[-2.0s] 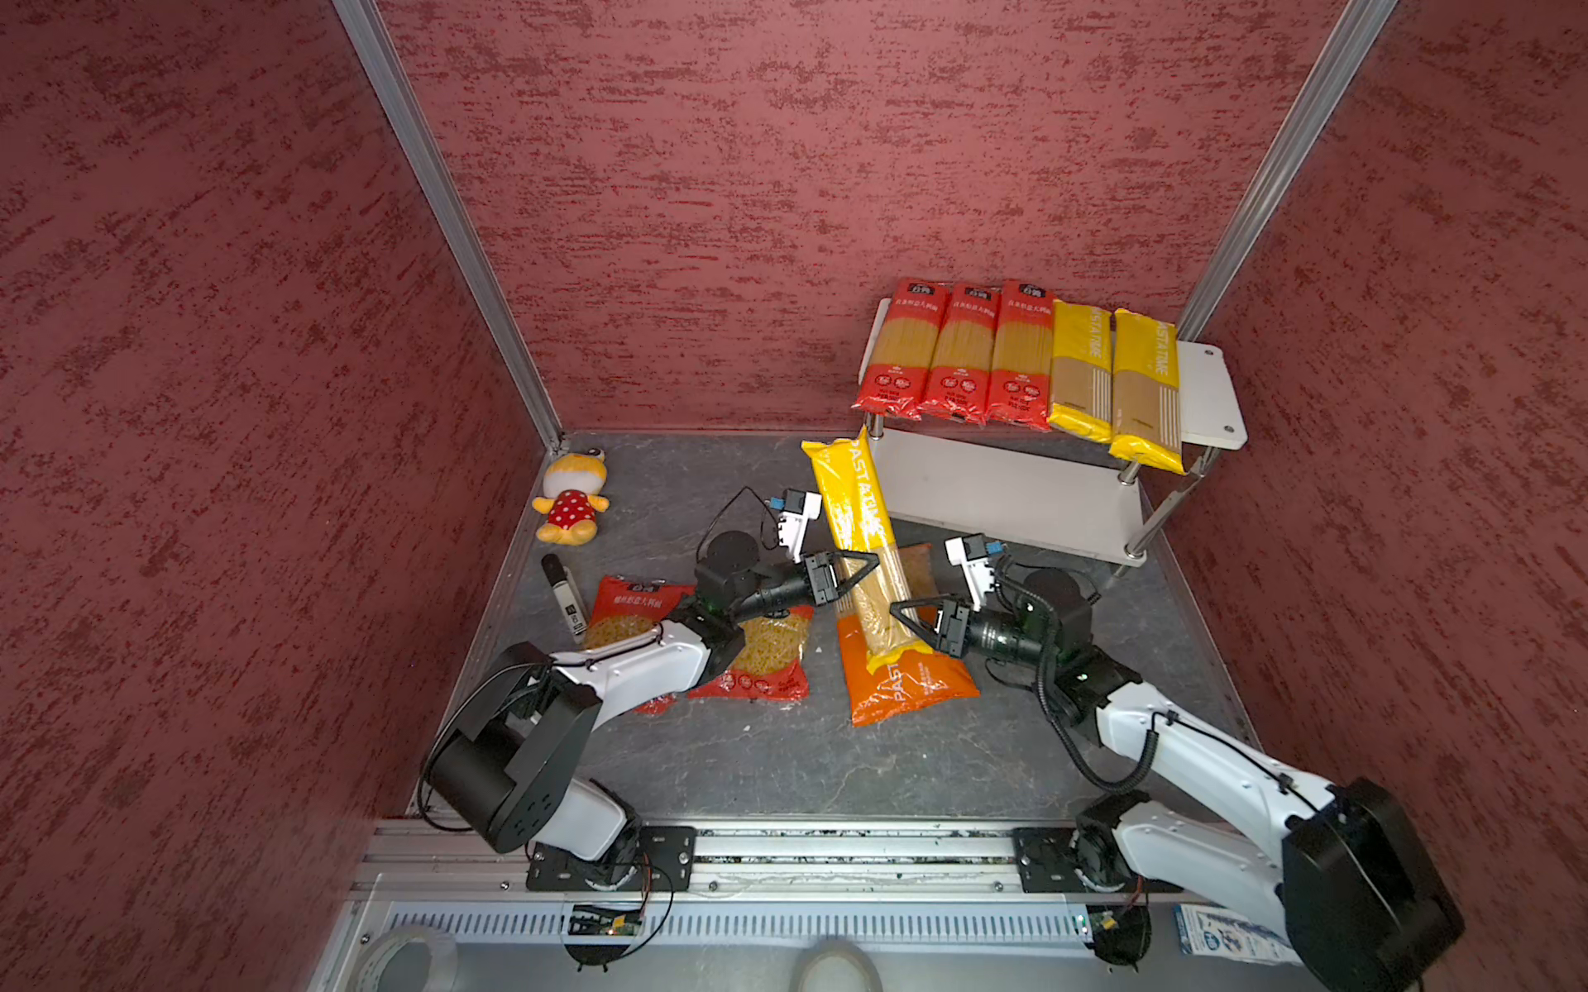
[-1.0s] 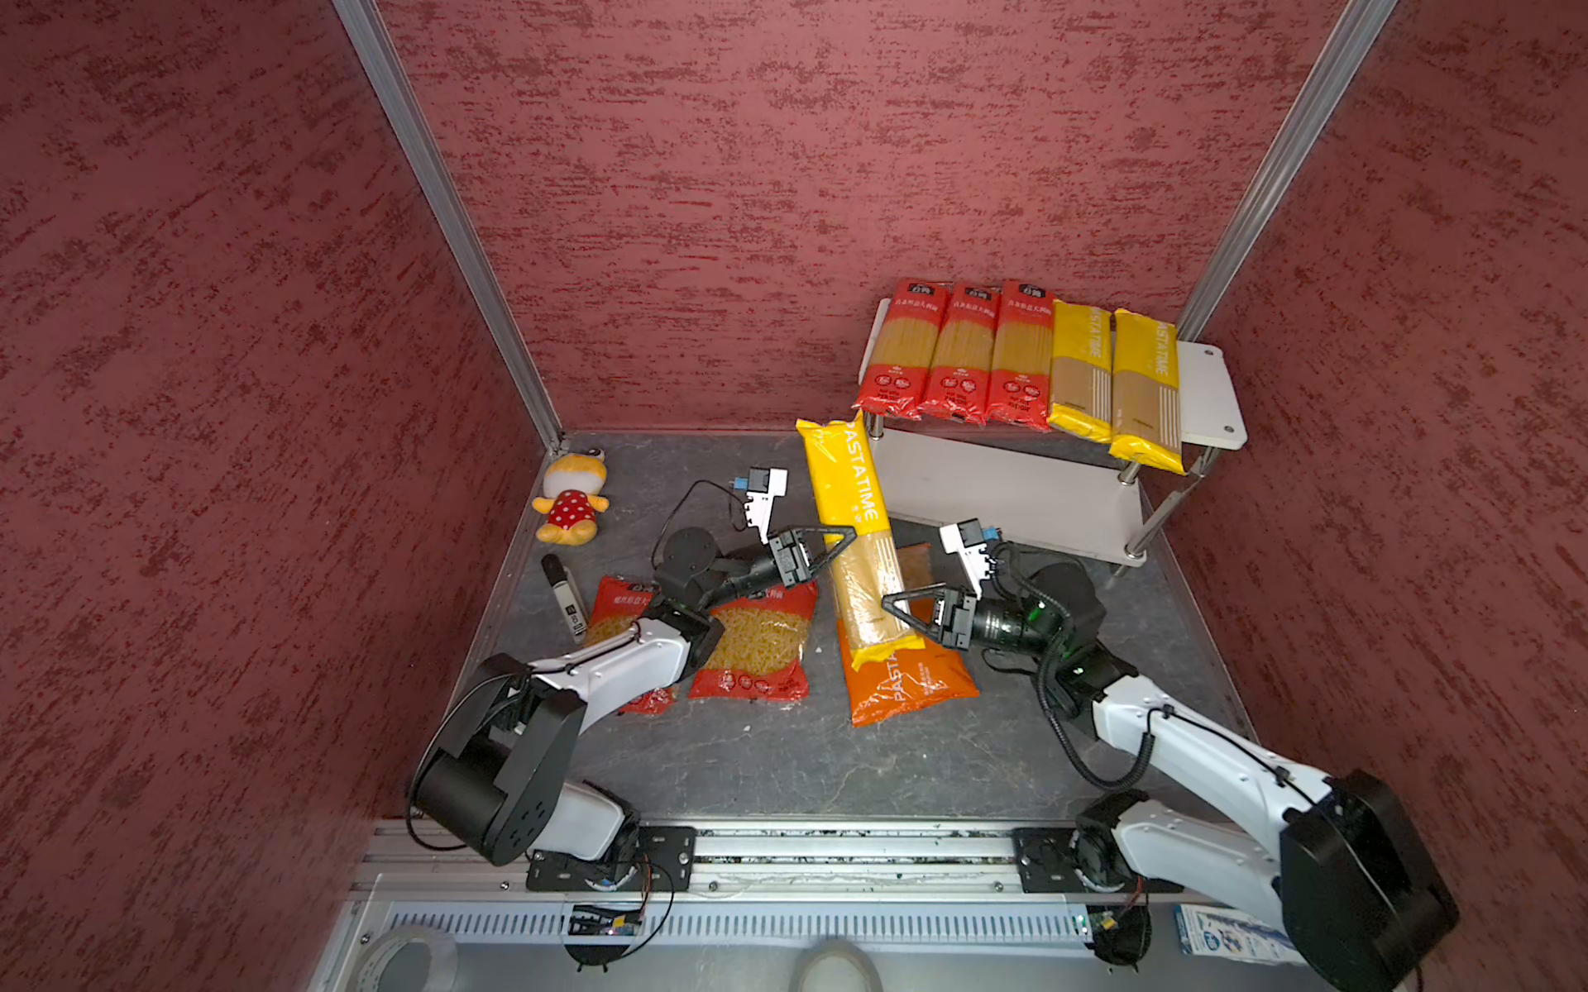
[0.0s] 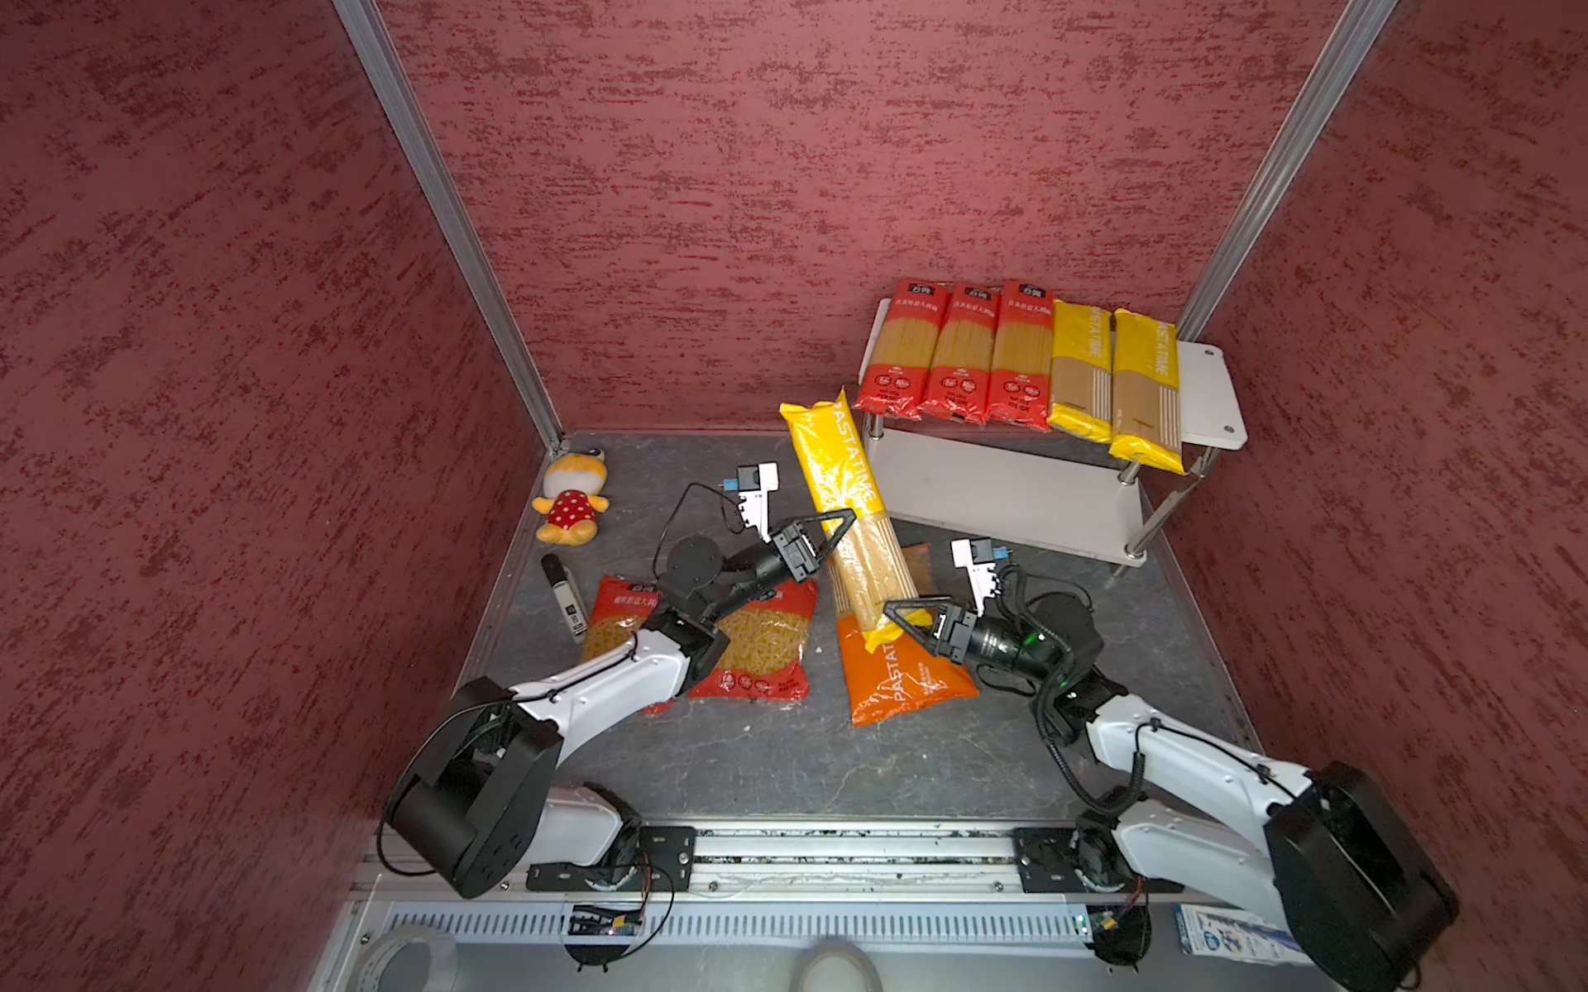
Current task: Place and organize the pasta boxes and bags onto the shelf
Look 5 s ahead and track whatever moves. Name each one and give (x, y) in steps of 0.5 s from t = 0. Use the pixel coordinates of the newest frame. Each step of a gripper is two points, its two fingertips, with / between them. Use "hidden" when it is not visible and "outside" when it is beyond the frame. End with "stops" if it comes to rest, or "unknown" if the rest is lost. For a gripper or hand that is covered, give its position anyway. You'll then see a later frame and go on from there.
yellow spaghetti bag: (851, 521) (853, 519) (849, 507) (847, 462) (1009, 370) (1208, 316) (1257, 383) (1221, 399) stops
robot's left gripper: (850, 513)/(852, 513) (855, 512)/(858, 512) (854, 510)/(856, 510) (831, 481)/(840, 489) (822, 480)/(832, 490) (834, 510)/(846, 512) (842, 516)/(853, 515) (864, 519)/(874, 517) stops
robot's right gripper: (884, 606)/(887, 602) (887, 592)/(889, 589) (890, 589)/(891, 587) (889, 533)/(890, 531) (999, 431)/(1001, 432) (1223, 374)/(1223, 383) (1273, 421)/(1270, 432) (1224, 434)/(1223, 445) (1216, 432)/(1215, 442) (1205, 425)/(1203, 453) (1173, 441)/(1171, 473)

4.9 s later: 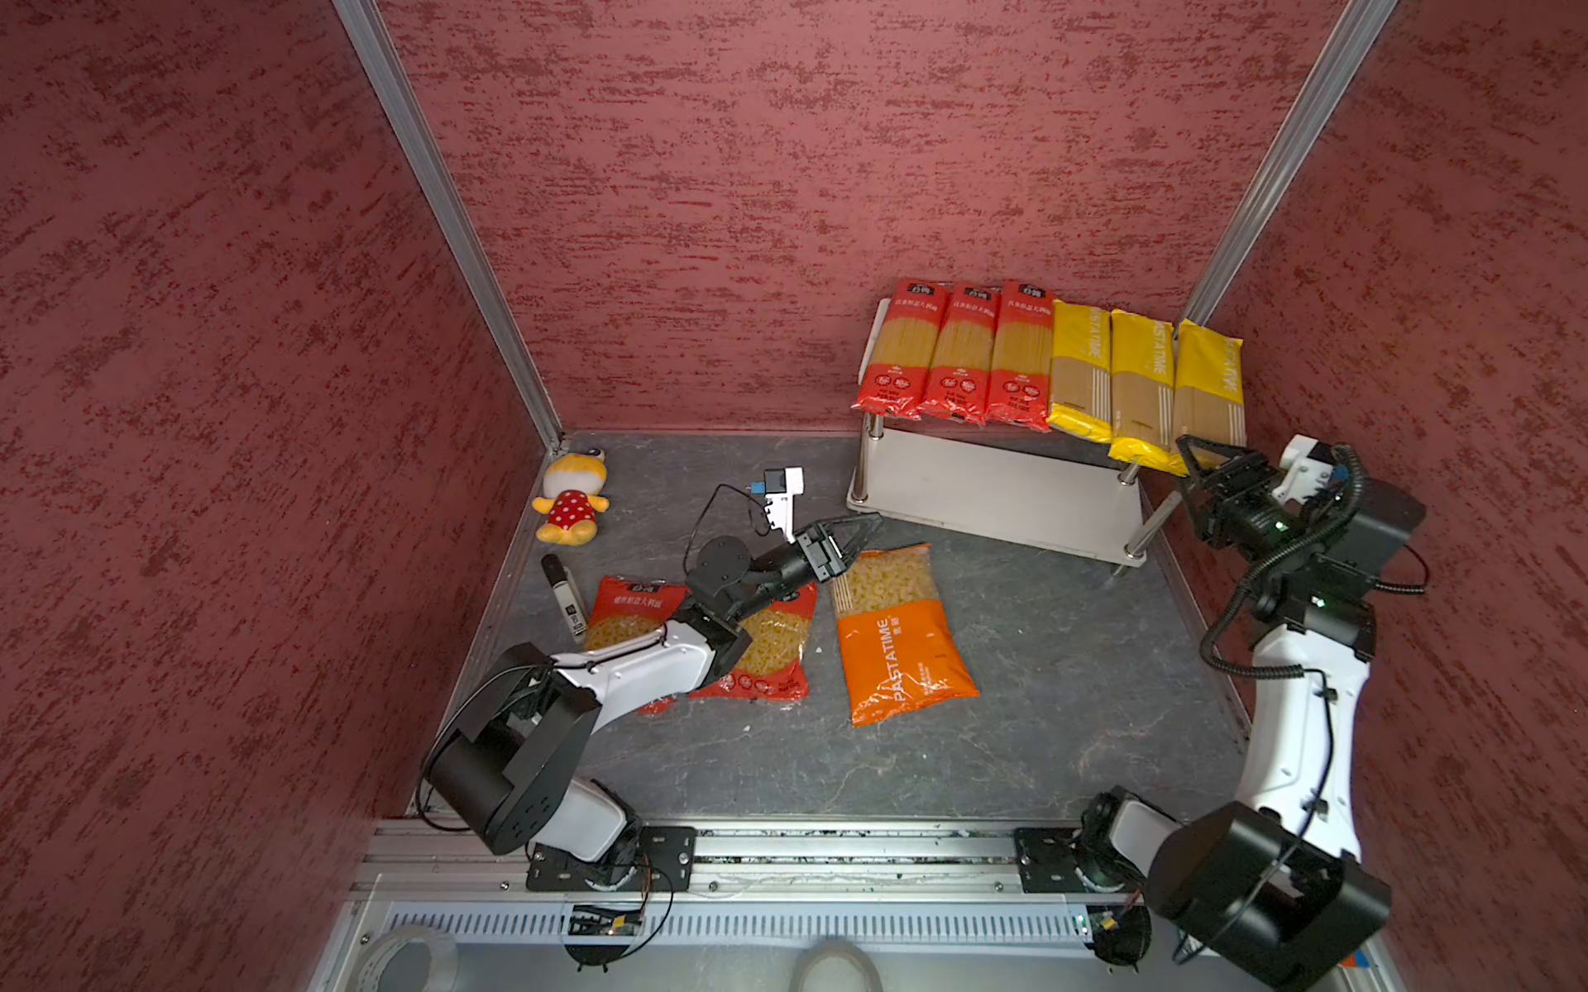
orange macaroni bag: (898, 632) (898, 632) (898, 632) (898, 632) (898, 632) (898, 632) (896, 632) (888, 624) (898, 624) (923, 627) (950, 629)
robot's left gripper: (870, 521)/(880, 518) (869, 525)/(879, 522) (869, 525)/(879, 522) (869, 525)/(879, 522) (873, 529)/(884, 527) (835, 560)/(859, 563) (786, 614)/(817, 610) (733, 618)/(766, 607) (708, 610)/(743, 595) (694, 622)/(734, 603) (692, 628)/(729, 605)
robot's right gripper: (1180, 438)/(1177, 470) (1194, 449)/(1194, 478) (1201, 446)/(1201, 459) (1203, 428)/(1202, 460) (1120, 455)/(1123, 487) (957, 554)/(976, 572) (906, 643)/(933, 655) (902, 632)/(938, 639) (847, 619)/(884, 618) (891, 625)/(927, 627) (855, 625)/(888, 634)

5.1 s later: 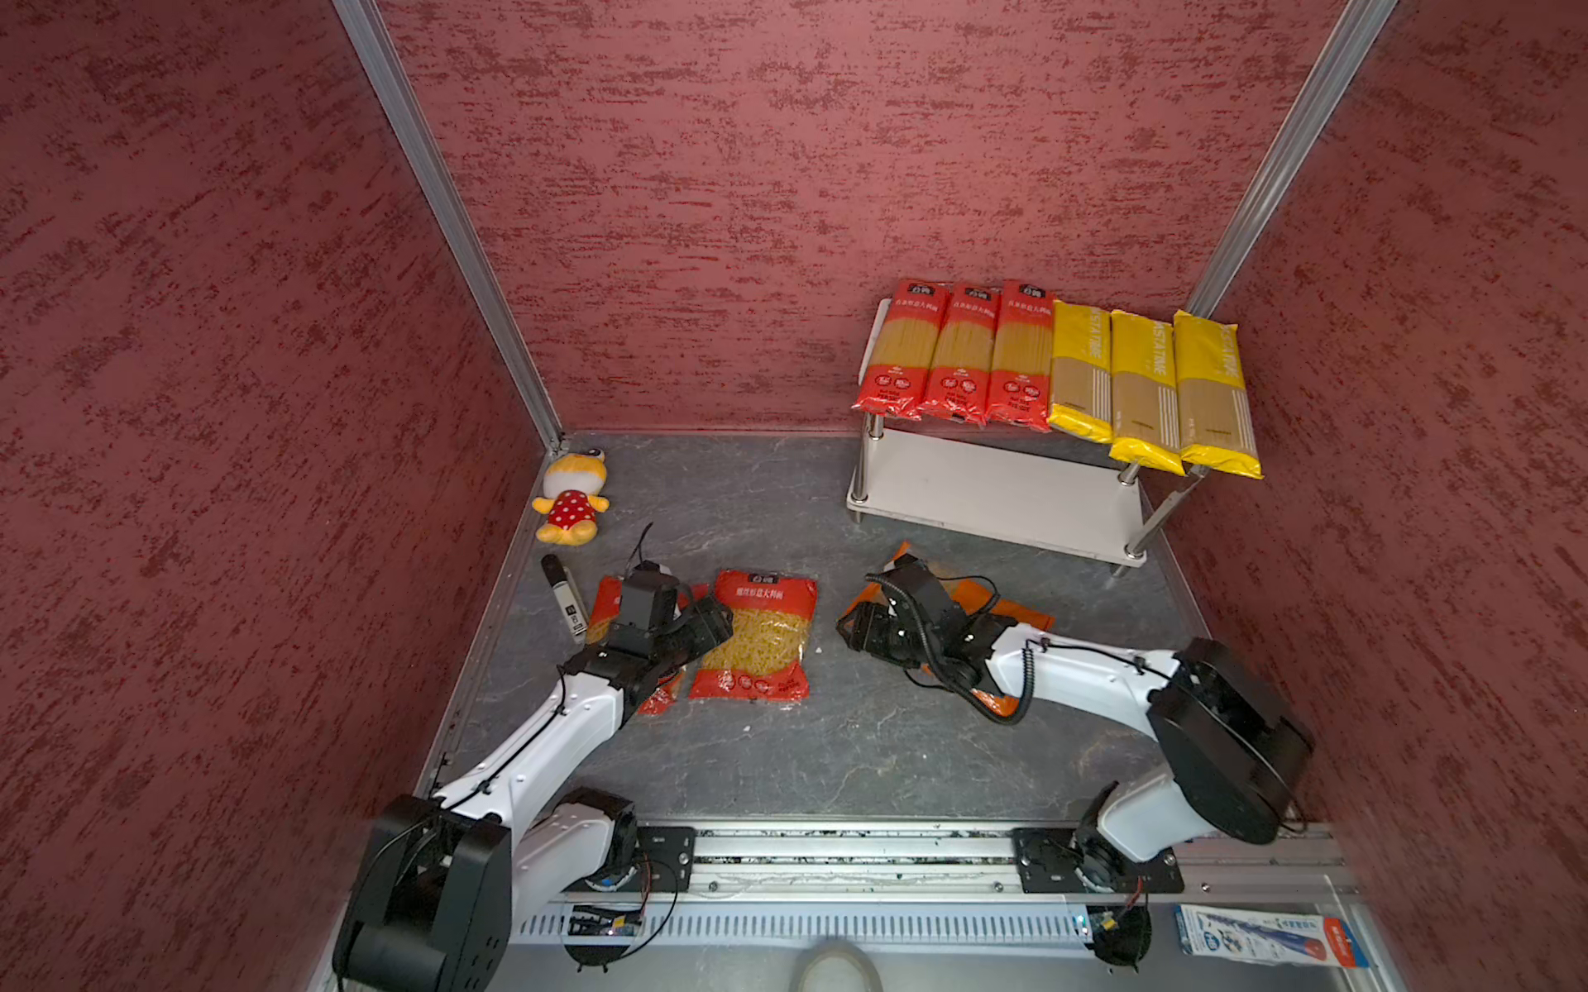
orange macaroni bag: (955, 630) (955, 637) (1007, 652) stops
red short-pasta bag: (757, 637) (757, 637) (757, 637) (762, 637) (764, 635) (796, 635) (858, 595) (886, 561) (913, 527) (940, 494) (924, 478)
robot's left gripper: (692, 636)/(729, 613) (698, 645)/(737, 624) (711, 631)/(750, 613) (720, 631)/(757, 615) (726, 641)/(755, 628) (773, 633)/(783, 630) (838, 582)/(842, 582) (911, 532)/(915, 532) (903, 485)/(922, 485) (863, 497)/(885, 496) (830, 532)/(854, 532)
robot's right gripper: (841, 625)/(871, 637) (822, 594)/(857, 596) (886, 616)/(922, 620) (816, 629)/(850, 644) (779, 622)/(803, 632) (816, 628)/(819, 629) (883, 588)/(885, 589) (959, 543)/(961, 545) (965, 485)/(967, 487) (978, 478)/(979, 480) (961, 459)/(963, 462)

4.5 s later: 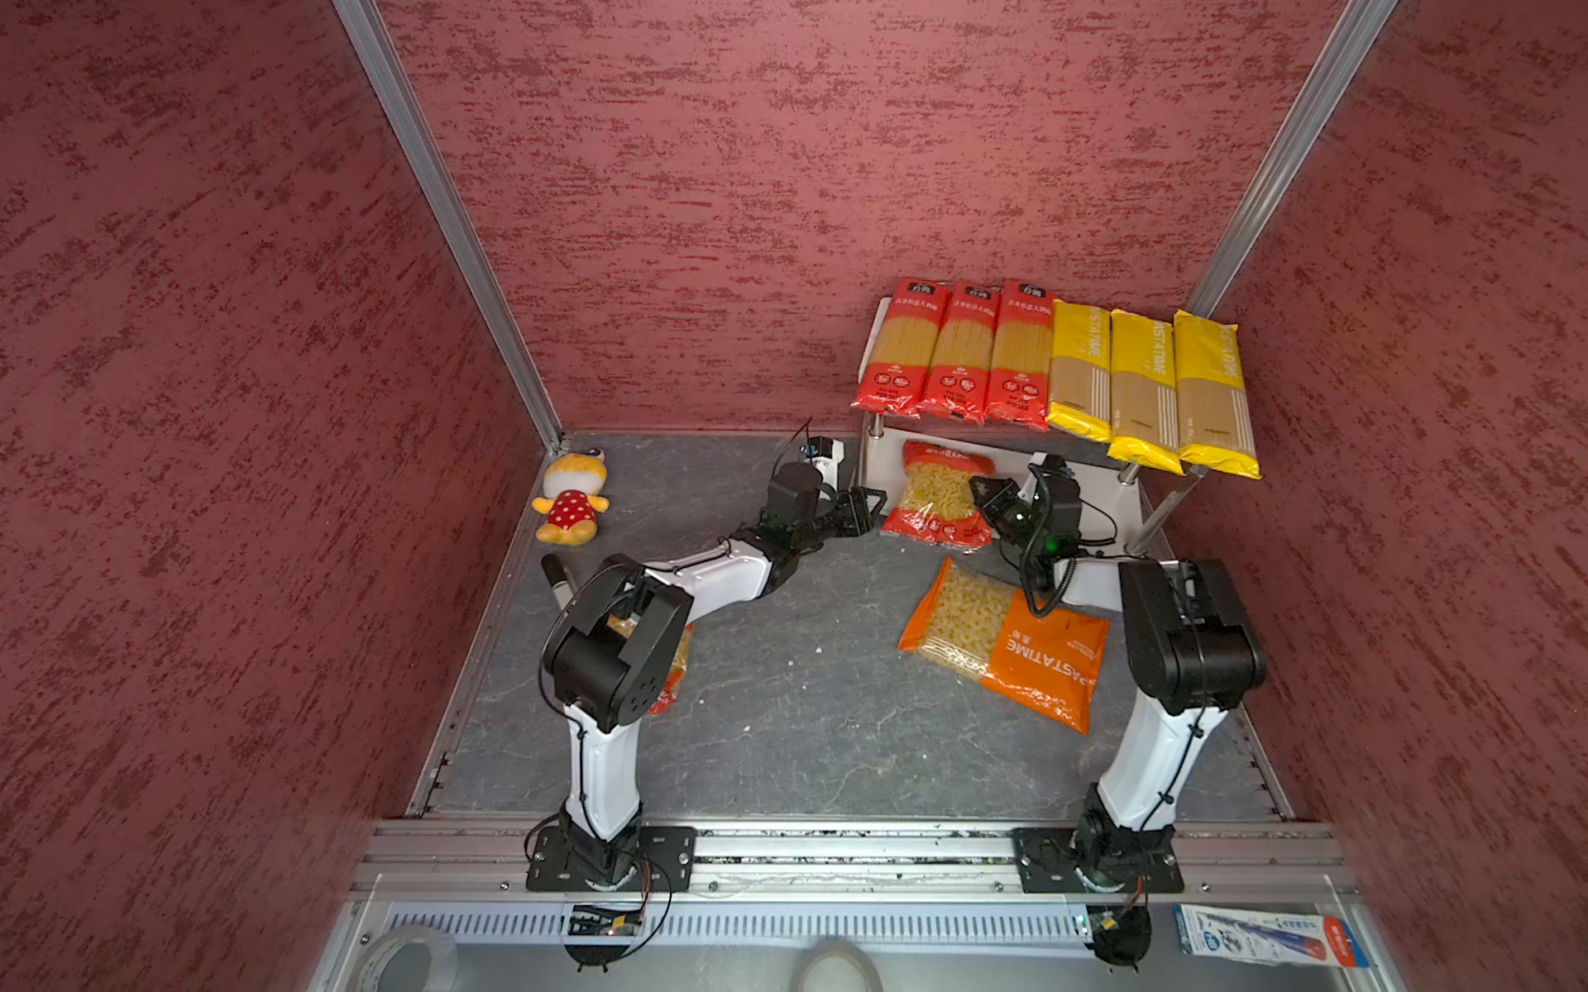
red short-pasta bag: (940, 494) (924, 478) stops
robot's left gripper: (863, 497)/(885, 496) (830, 532)/(854, 532) (777, 555)/(804, 555) (727, 568)/(759, 565) (632, 612)/(669, 587) (630, 609)/(670, 586) (661, 594)/(705, 580) (702, 584)/(750, 580) (690, 617)/(734, 607) (643, 625)/(688, 608) (634, 624)/(679, 606)
robot's right gripper: (978, 478)/(979, 480) (961, 459)/(963, 462) (943, 453)/(950, 462) (952, 470)/(971, 496) (807, 567)/(836, 579) (677, 631)/(711, 637) (688, 635)/(692, 636) (789, 607)/(789, 608) (828, 616)/(842, 623) (678, 640)/(709, 645) (668, 634)/(677, 636)

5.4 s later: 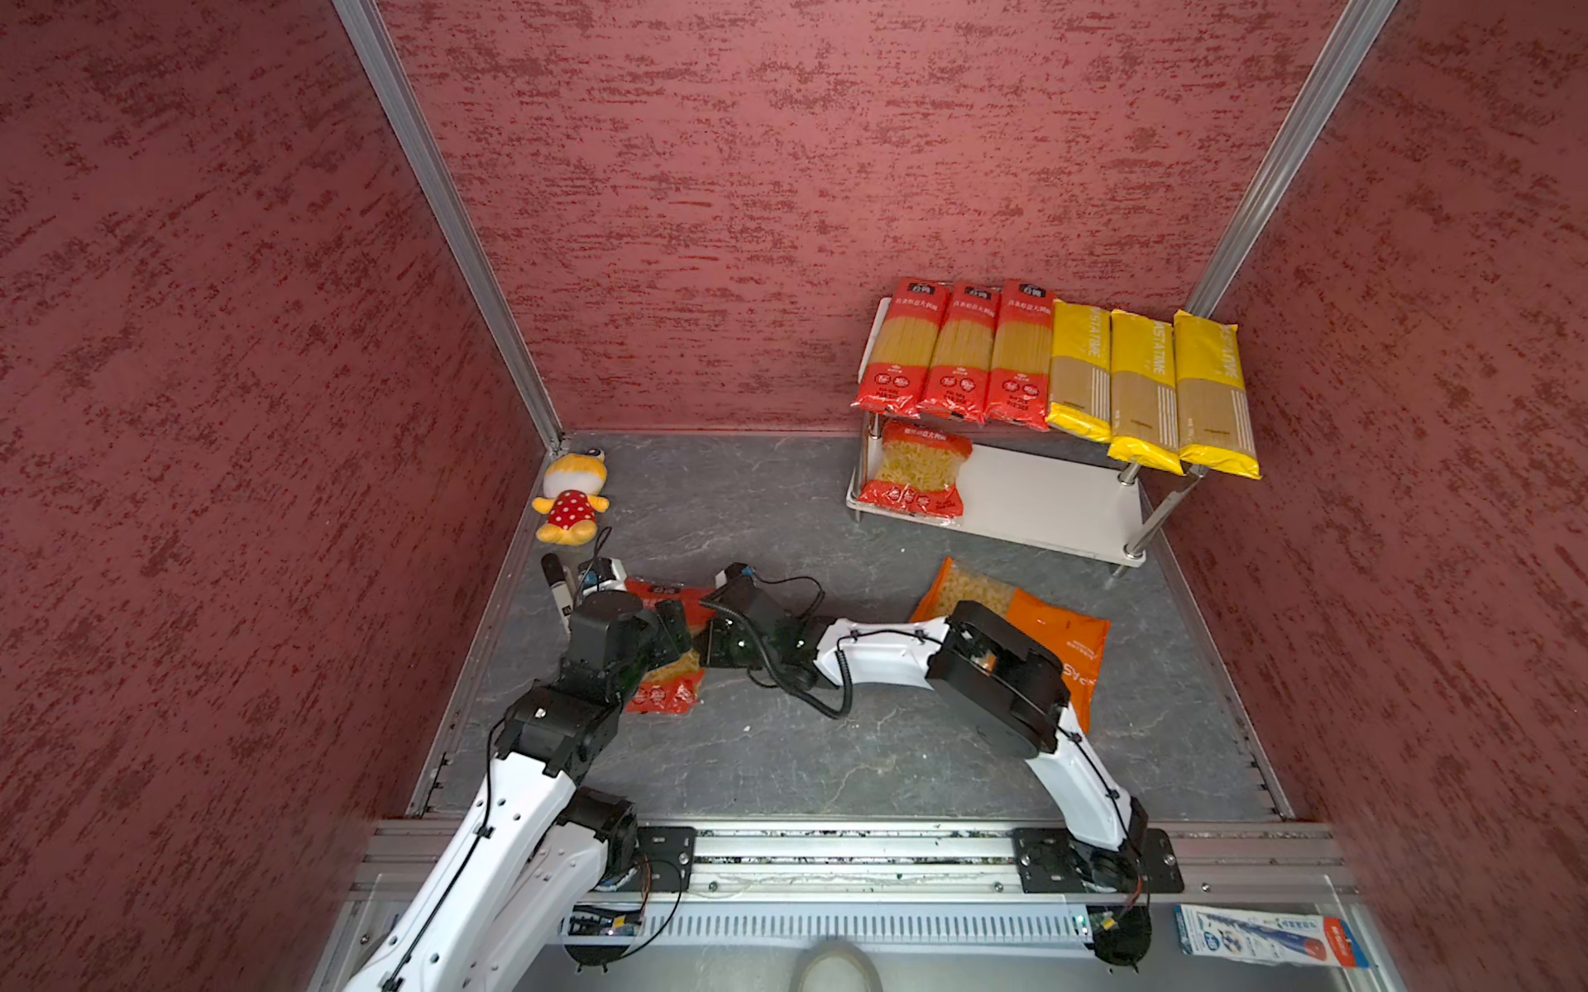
red short-pasta bag: (655, 647) (790, 630) (842, 622) (859, 615) (903, 596) (944, 576) (976, 557) (1007, 537) (1030, 521) (1012, 498) (1012, 498)
robot's left gripper: (635, 623)/(680, 606) (698, 629)/(740, 618) (763, 631)/(802, 624) (808, 626)/(833, 623) (832, 605)/(844, 605) (911, 547)/(925, 551) (895, 565)/(912, 569) (867, 582)/(884, 586) (862, 580)/(880, 584) stops
robot's right gripper: (700, 636)/(702, 637) (865, 620)/(875, 623) (870, 624)/(899, 635) (849, 626)/(867, 634) (867, 614)/(872, 616) (968, 564)/(973, 565) (1006, 502)/(1012, 503) (1021, 511)/(1026, 513) (1049, 524)/(1053, 527) (1024, 500)/(1029, 502) (1020, 499)/(1046, 516)

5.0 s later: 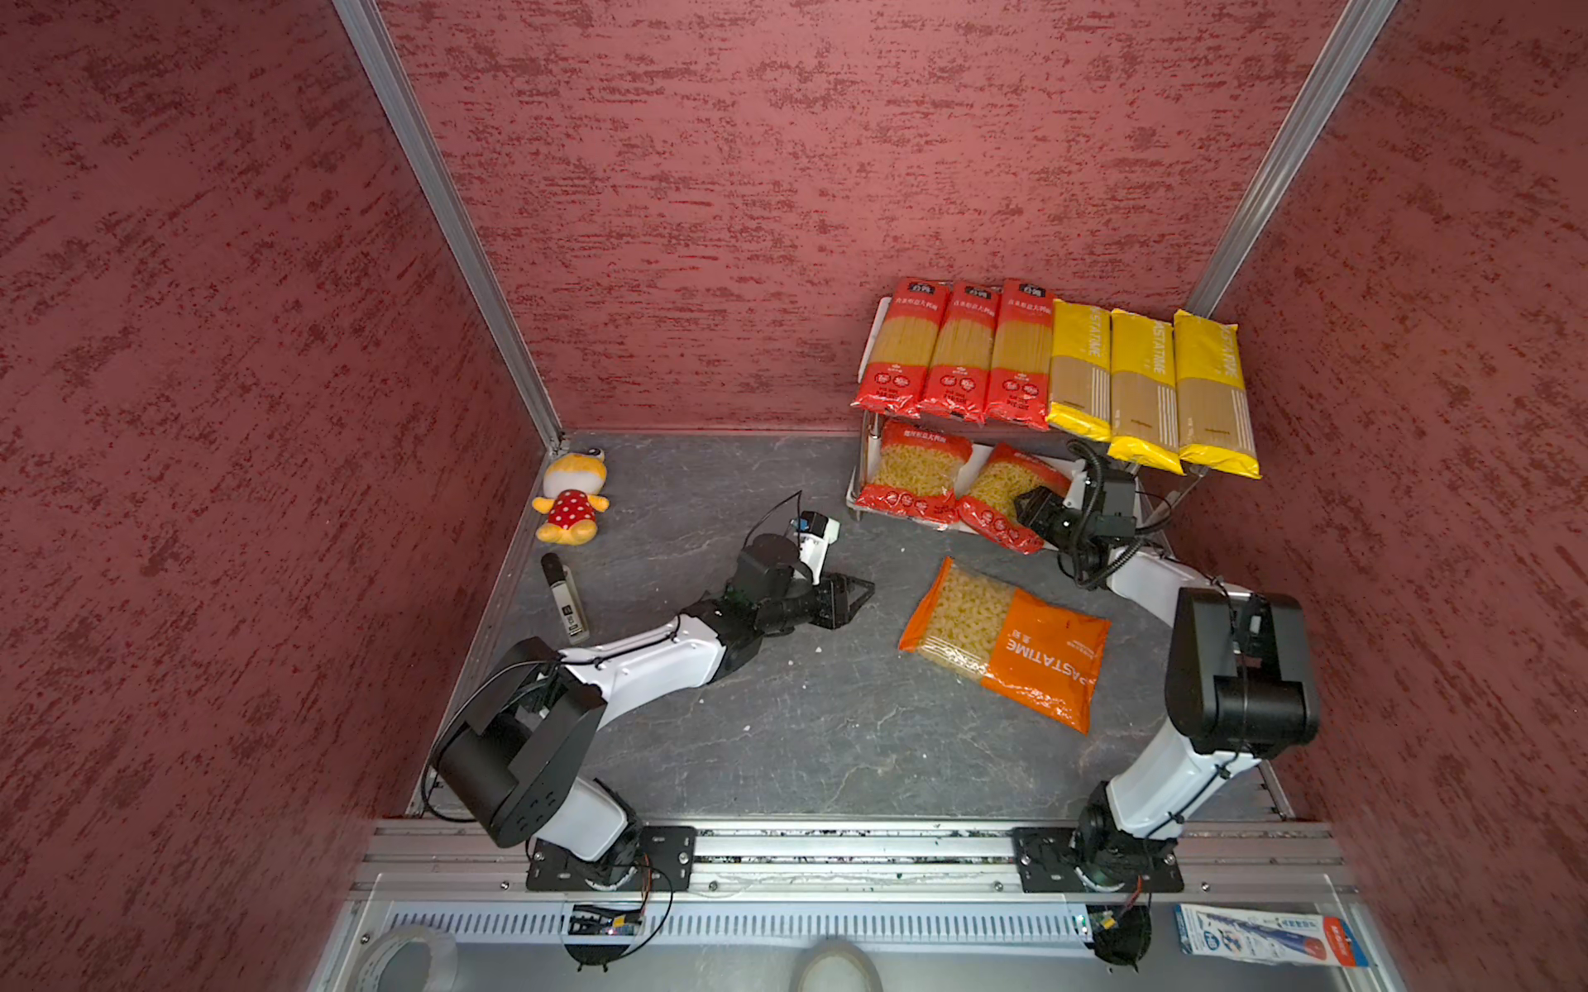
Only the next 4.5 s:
orange macaroni bag: (1007, 645) (1007, 645) (1007, 645) (1007, 645) (1007, 645) (1006, 645) (981, 639) (927, 625) (896, 614) (867, 607)
robot's left gripper: (855, 586)/(873, 590) (856, 605)/(874, 609) (856, 606)/(874, 610) (854, 600)/(872, 605) (856, 607)/(878, 613) (882, 634)/(911, 643) (902, 658)/(937, 668) (851, 632)/(886, 634) (801, 632)/(838, 626) (808, 648)/(846, 641)
robot's right gripper: (1020, 499)/(1046, 516) (1048, 478)/(1069, 498) (1014, 458)/(1026, 468) (1004, 457)/(1026, 474) (1022, 494)/(1047, 509) (1037, 568)/(1067, 589) (1064, 626)/(1091, 653) (948, 641)/(974, 659) (936, 599)/(969, 610) (921, 613)/(953, 623)

